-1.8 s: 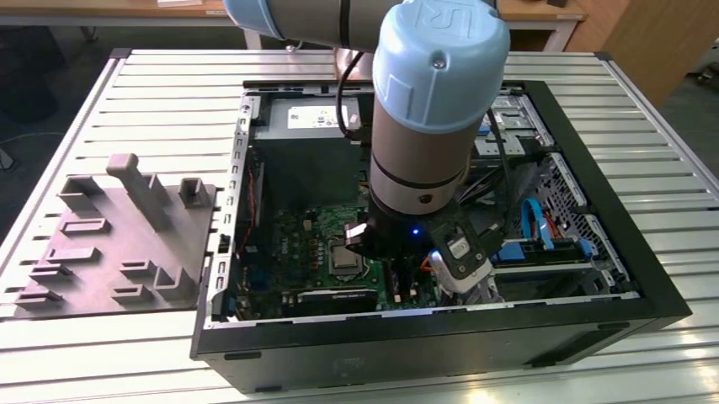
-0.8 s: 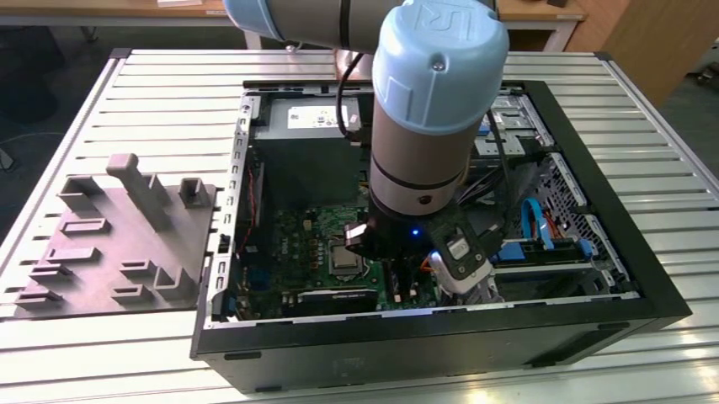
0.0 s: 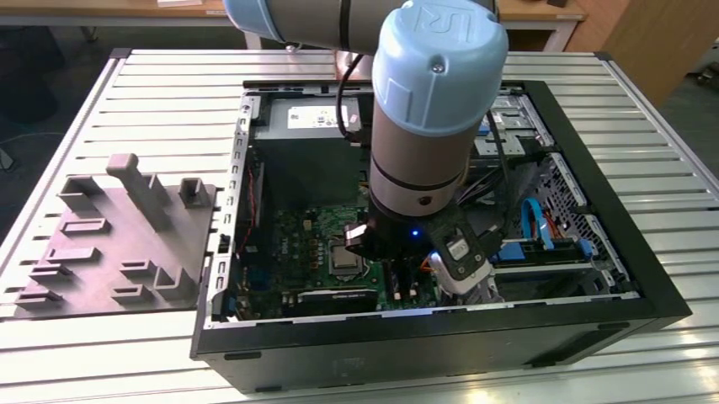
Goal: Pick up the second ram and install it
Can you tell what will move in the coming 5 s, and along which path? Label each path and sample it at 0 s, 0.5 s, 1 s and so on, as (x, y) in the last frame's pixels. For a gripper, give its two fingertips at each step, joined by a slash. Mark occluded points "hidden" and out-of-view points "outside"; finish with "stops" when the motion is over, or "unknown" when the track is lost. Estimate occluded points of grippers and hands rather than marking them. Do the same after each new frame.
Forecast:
gripper: (403, 281)/(403, 281) (403, 282)/(403, 282) (403, 282)/(403, 282) (405, 275)/(405, 275) (406, 270)/(406, 270) (406, 269)/(406, 269) (404, 261)/(404, 261) (402, 250)/(402, 250) (402, 244)/(401, 244) stops

